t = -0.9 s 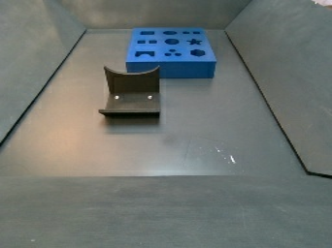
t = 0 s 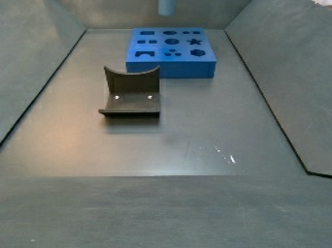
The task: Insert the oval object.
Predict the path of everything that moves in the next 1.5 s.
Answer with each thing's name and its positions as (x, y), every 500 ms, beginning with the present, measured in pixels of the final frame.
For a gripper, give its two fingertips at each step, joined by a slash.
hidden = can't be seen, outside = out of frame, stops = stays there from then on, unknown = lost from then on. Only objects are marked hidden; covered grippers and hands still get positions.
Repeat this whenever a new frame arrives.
light blue oval peg: (167, 2) (173, 13) (172, 20) (170, 26)
robot gripper: outside (166, 9)/(184, 10) (164, 16)/(181, 17) (161, 25)/(178, 26)

